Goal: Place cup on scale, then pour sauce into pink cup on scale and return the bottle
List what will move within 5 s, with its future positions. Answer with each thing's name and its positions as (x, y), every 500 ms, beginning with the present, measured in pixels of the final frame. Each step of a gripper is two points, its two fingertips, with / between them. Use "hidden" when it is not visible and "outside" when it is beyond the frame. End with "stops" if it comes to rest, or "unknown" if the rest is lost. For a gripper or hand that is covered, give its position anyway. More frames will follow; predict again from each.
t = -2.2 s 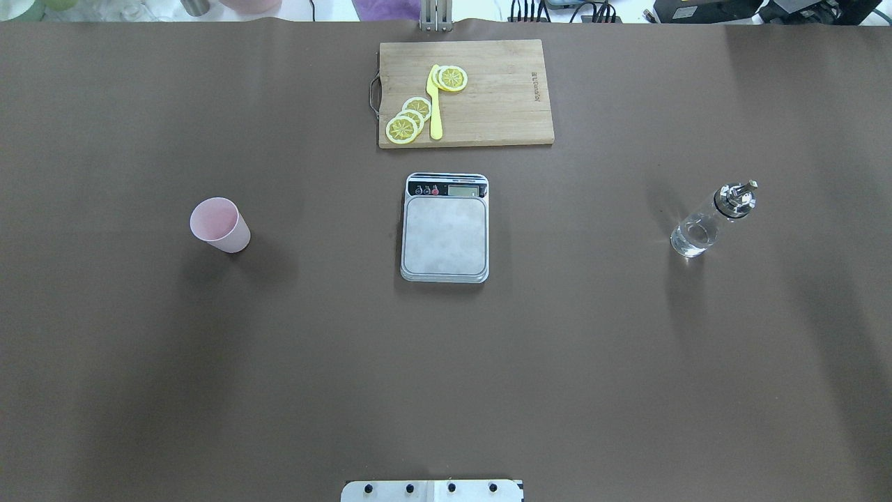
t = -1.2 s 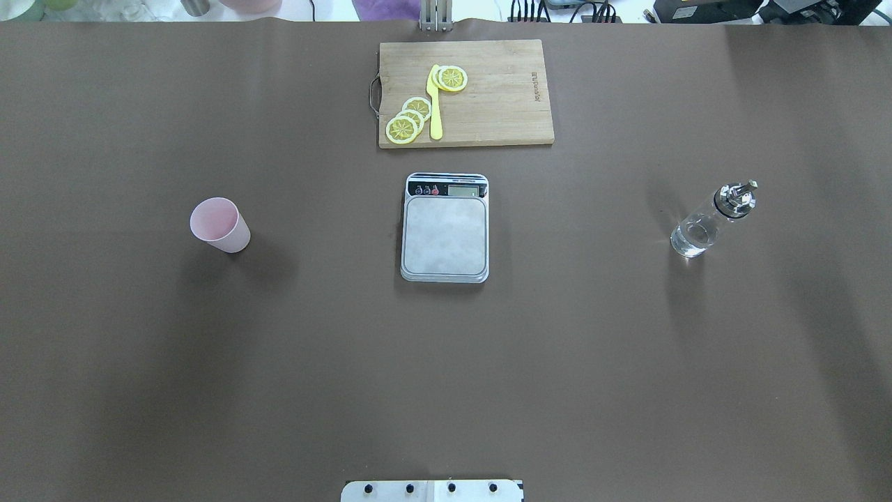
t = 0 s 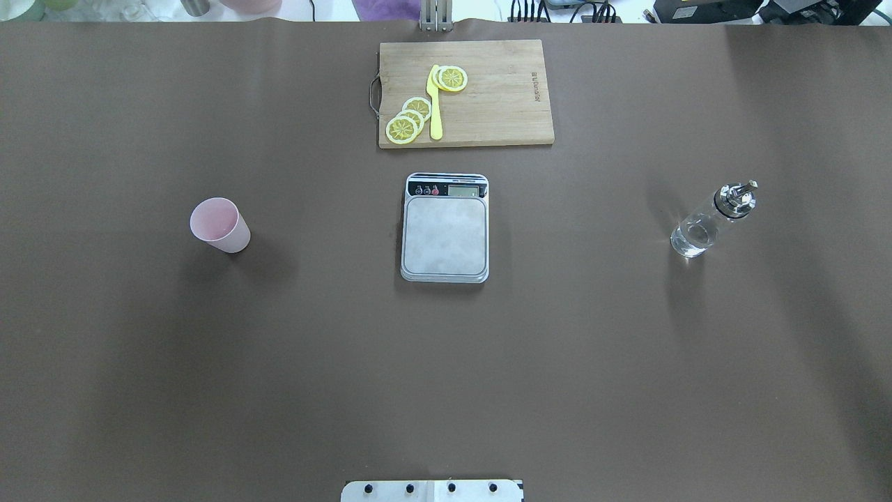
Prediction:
pink plastic cup: (220, 224) (220, 224) (220, 224) (220, 224) (220, 224) (220, 224) (221, 224) (227, 222) (260, 202) (319, 184) (383, 188)
robot's left gripper: outside outside outside outside/(41, 156) (118, 203)/(166, 203) (176, 217)/(219, 217) (187, 220)/(215, 220) (201, 219)/(202, 219) (230, 201)/(231, 201) (295, 179)/(296, 178) (358, 189)/(359, 189)

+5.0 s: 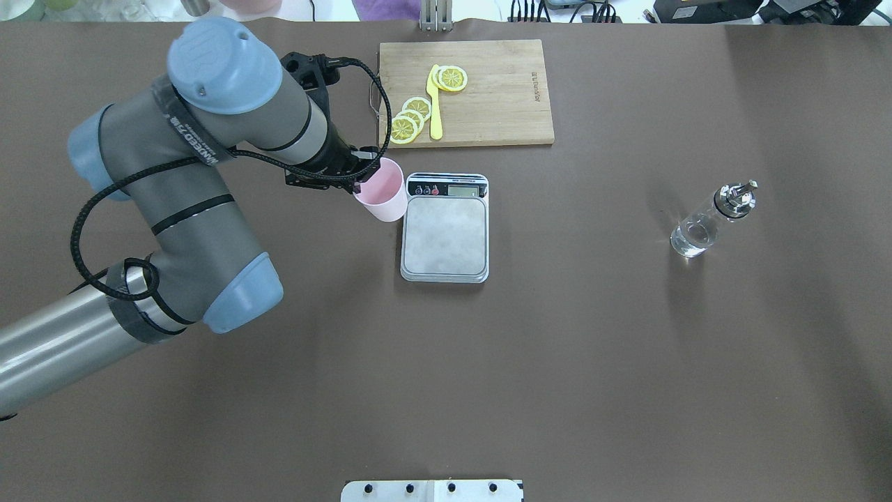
pink plastic cup: (381, 188) (424, 193) (433, 201) (438, 208) (438, 210) (440, 214) stops
robot's left gripper: (355, 188)/(356, 188) (403, 190)/(403, 190) (410, 198)/(411, 198) (414, 206)/(415, 206) (413, 207)/(414, 207) (416, 211)/(417, 211) (419, 214)/(421, 214) (398, 210)/(445, 207) (317, 190)/(378, 192) (87, 126)/(146, 146) outside
robot's right gripper: outside outside outside outside outside outside outside outside outside outside (849, 266)/outside

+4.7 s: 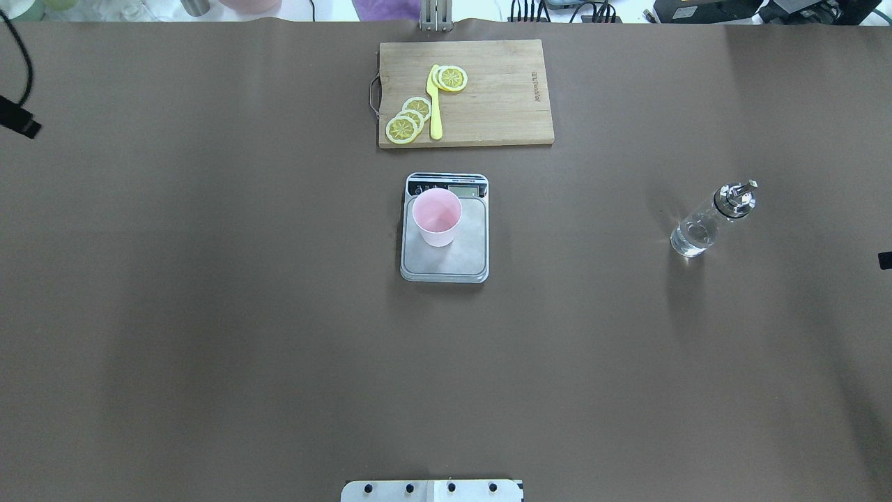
robot's left gripper: outside/(38, 134) outside outside outside outside stops
robot's right gripper: (882, 261)/outside (822, 269)/(876, 271) (769, 278)/(826, 277) (751, 277)/(808, 275) (717, 277)/(773, 272) (704, 270)/(759, 265) (693, 263)/(744, 258) (682, 257)/(731, 251) (680, 254)/(730, 247) (677, 248)/(726, 240) (670, 239)/(720, 232)

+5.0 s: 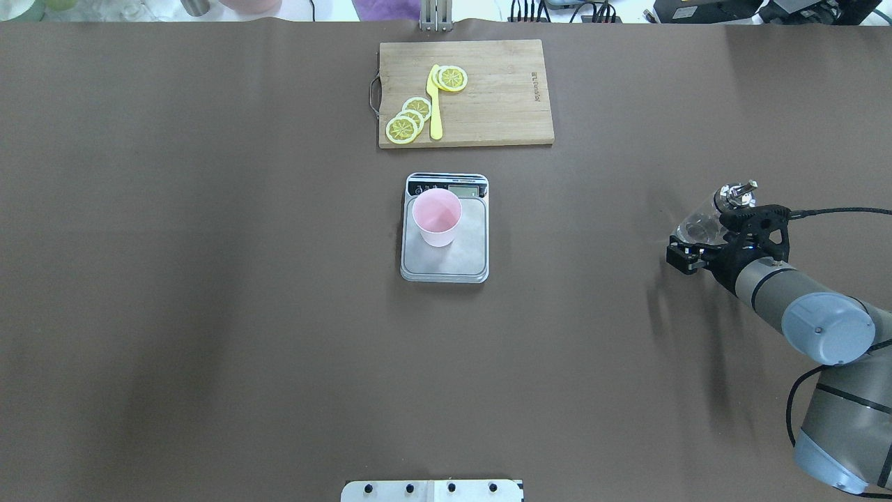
clear glass bottle with metal spout: (711, 222) (711, 222) (710, 221) (707, 219) (707, 216) (712, 204) (712, 197) (709, 187) (693, 173) (668, 181) (642, 189)
robot's right gripper: (670, 239)/(720, 232) (673, 235)/(722, 228) (668, 232)/(716, 226) (671, 229)/(706, 224) (671, 226)/(705, 221) (674, 212)/(709, 208) (672, 209)/(708, 205) (670, 200)/(708, 195) (648, 188)/(690, 182) (628, 197)/(670, 189) (621, 208)/(664, 198)

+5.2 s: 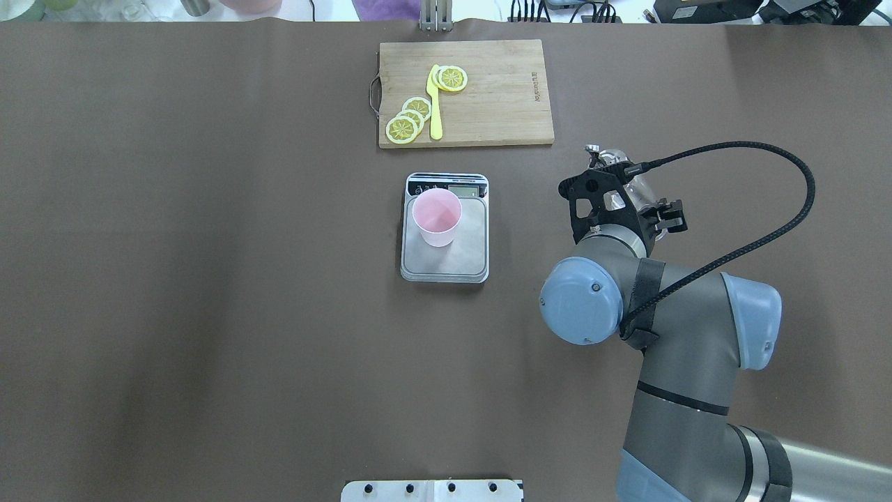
clear glass bottle with metal spout: (630, 192) (601, 205) (578, 211) (567, 209) (568, 211) (570, 211) (570, 212) (560, 212) (550, 213) stops
robot's right gripper: (618, 217)/(660, 206) (595, 227)/(633, 217) (585, 228)/(620, 218) (574, 227)/(607, 216) (576, 227)/(608, 215) (584, 227)/(614, 215) (592, 227)/(620, 215) (582, 228)/(608, 216) (574, 229)/(598, 216) stops

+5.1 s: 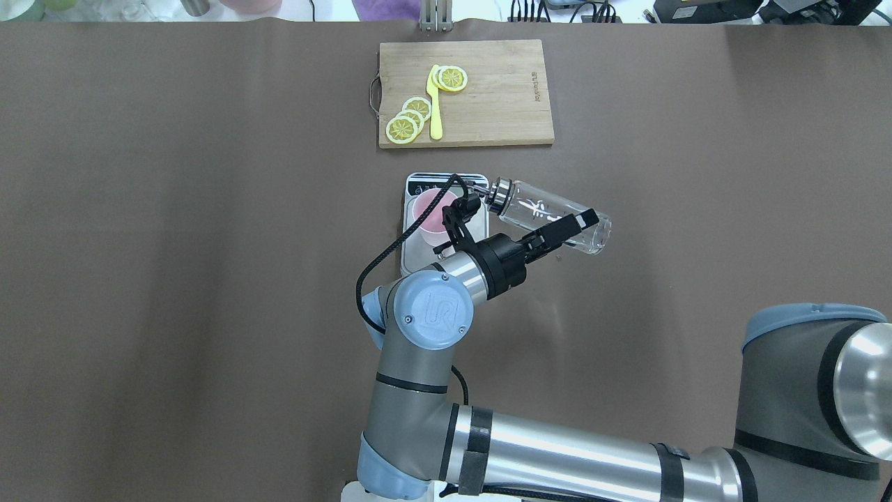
clear glass bottle with metal spout: (545, 215) (542, 216) (541, 217) (540, 219) (542, 220) (544, 223) (538, 225) (539, 230) stops
robot's right gripper: (574, 228)/(594, 216) (574, 229)/(592, 216) (579, 230)/(596, 216) (575, 231)/(590, 218) (580, 234)/(592, 221) (583, 236)/(594, 223) (579, 238)/(588, 225) (580, 244)/(587, 231) stops

